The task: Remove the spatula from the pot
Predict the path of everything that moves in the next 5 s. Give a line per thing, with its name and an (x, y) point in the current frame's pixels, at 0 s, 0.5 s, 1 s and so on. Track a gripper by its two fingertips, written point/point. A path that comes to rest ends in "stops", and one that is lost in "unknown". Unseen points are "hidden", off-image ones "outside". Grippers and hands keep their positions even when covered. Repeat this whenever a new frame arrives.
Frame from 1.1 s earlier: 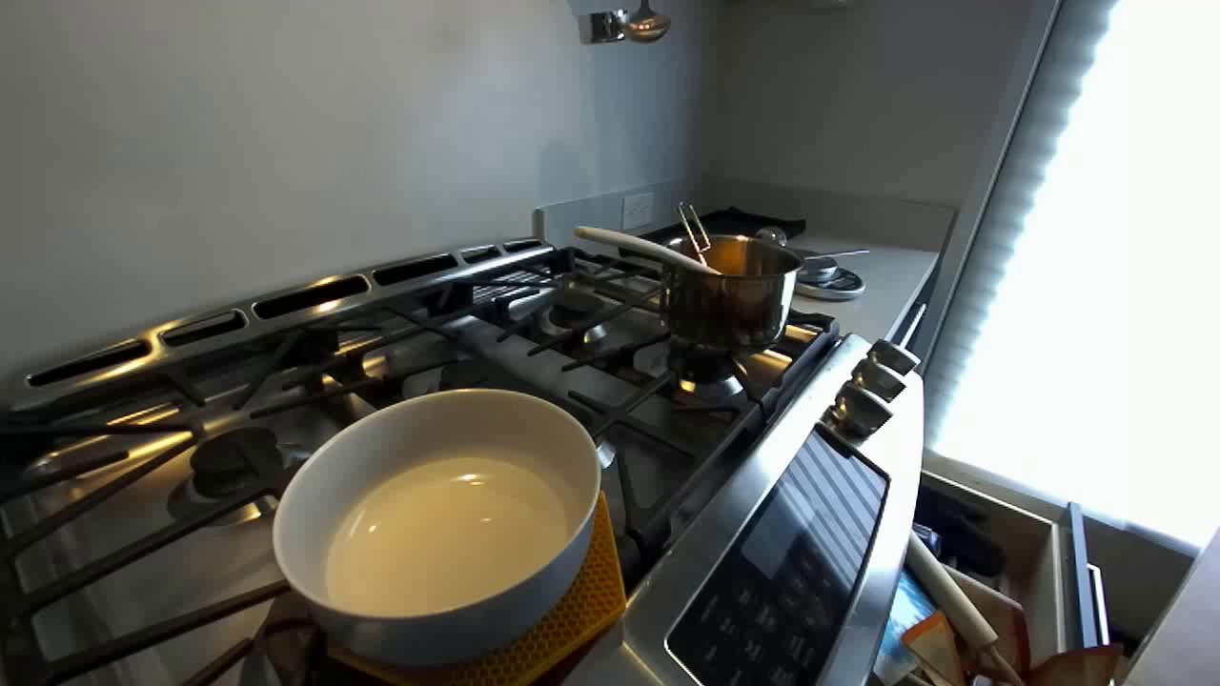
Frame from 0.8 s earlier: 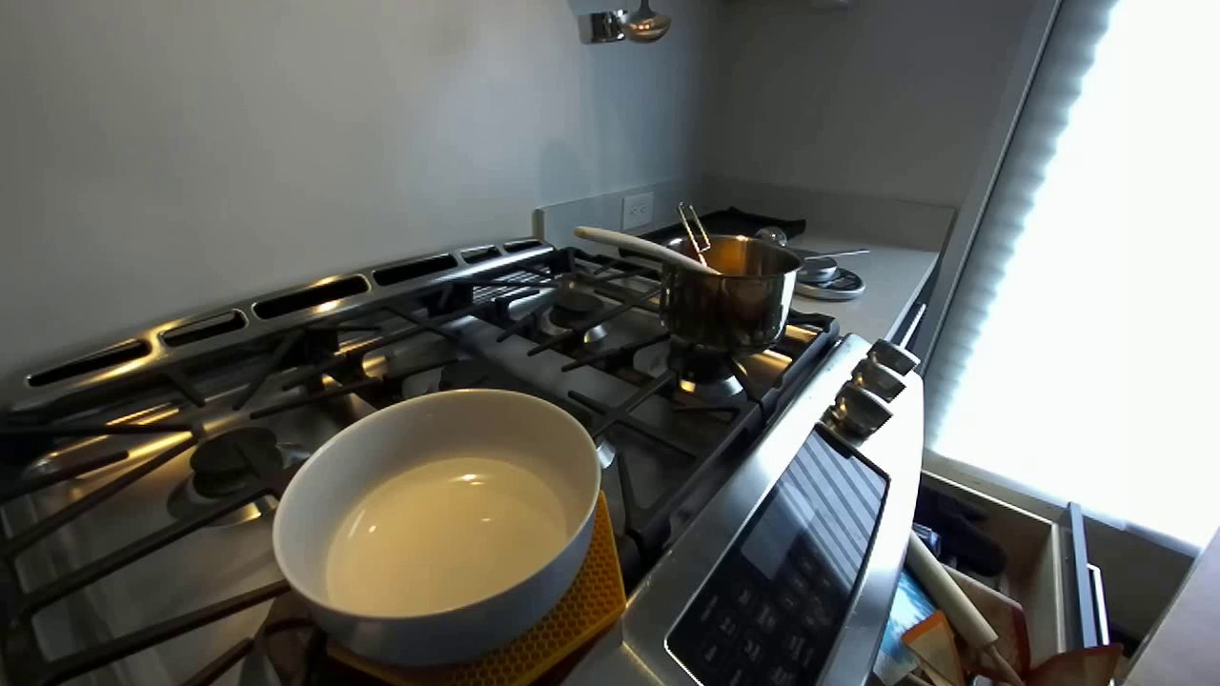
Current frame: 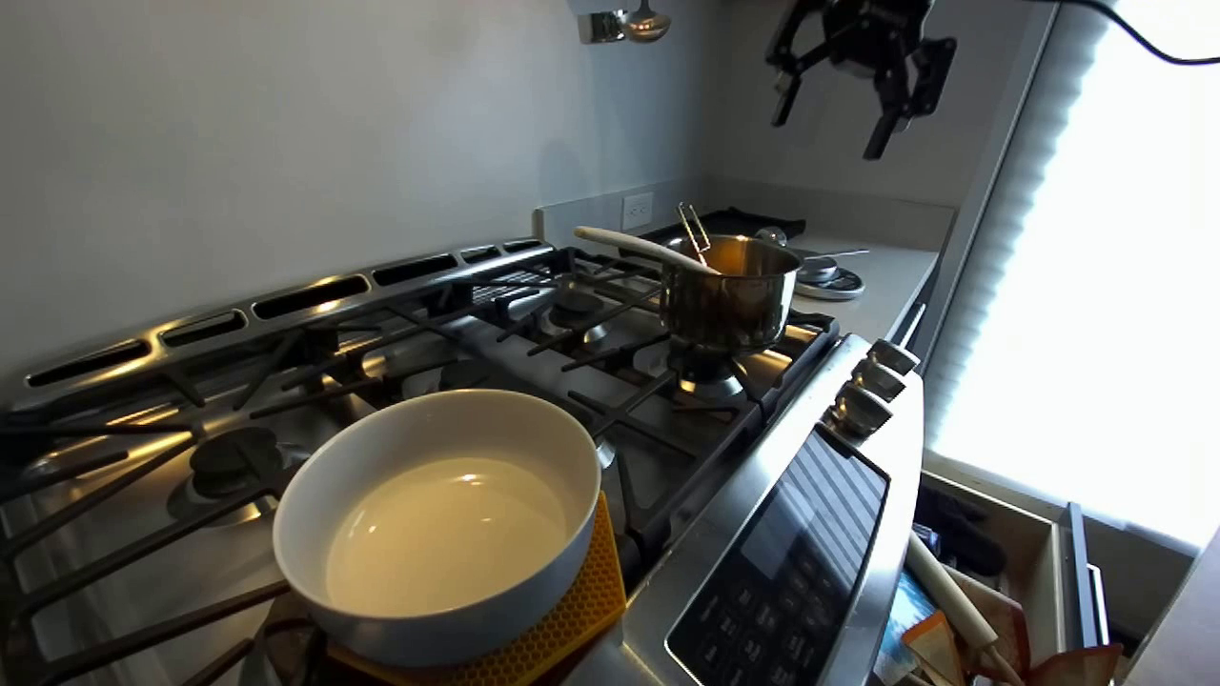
yellow spatula with white handle: (671, 259) (671, 259) (671, 259) (671, 259) (671, 259) (661, 241) (642, 133) (648, 132) (663, 178) (633, 209) (572, 230)
gripper: (868, 162)/(782, 132) (853, 167)/(767, 140) (799, 215)/(728, 187) (742, 258)/(688, 234) (719, 283)/(694, 273) (706, 275)/(692, 270) (672, 178)/(656, 170) (650, 118)/(629, 109) (661, 208)/(642, 205) (666, 214)/(648, 211) (573, 205)/(556, 203)

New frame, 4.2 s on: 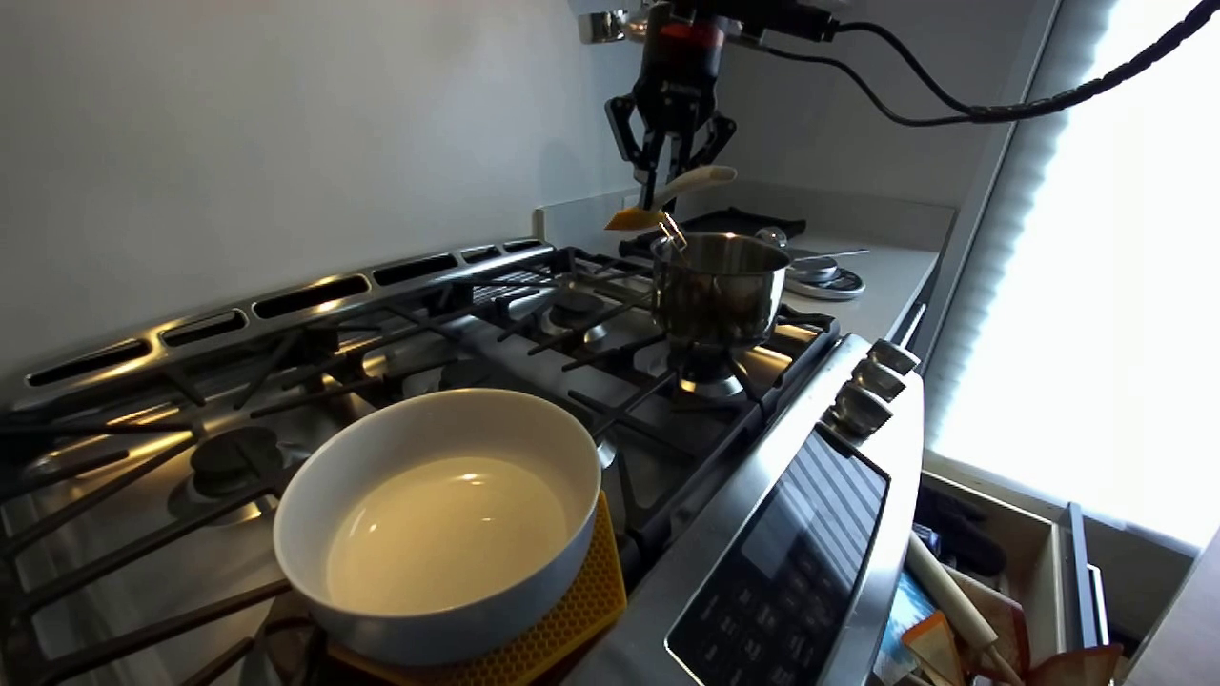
yellow spatula with white handle: (669, 196) (609, 217) (548, 238) (491, 256) (456, 301) (436, 349) (431, 356) (428, 360) stops
gripper: (667, 214)/(648, 211) (653, 208)/(635, 206) (515, 224)/(498, 223) (479, 257)/(464, 257) (442, 299)/(427, 302) (430, 340)/(415, 345) (429, 358)/(411, 365) (452, 323)/(397, 342) (481, 246)/(413, 268) (493, 294)/(407, 315) (525, 338)/(409, 363)

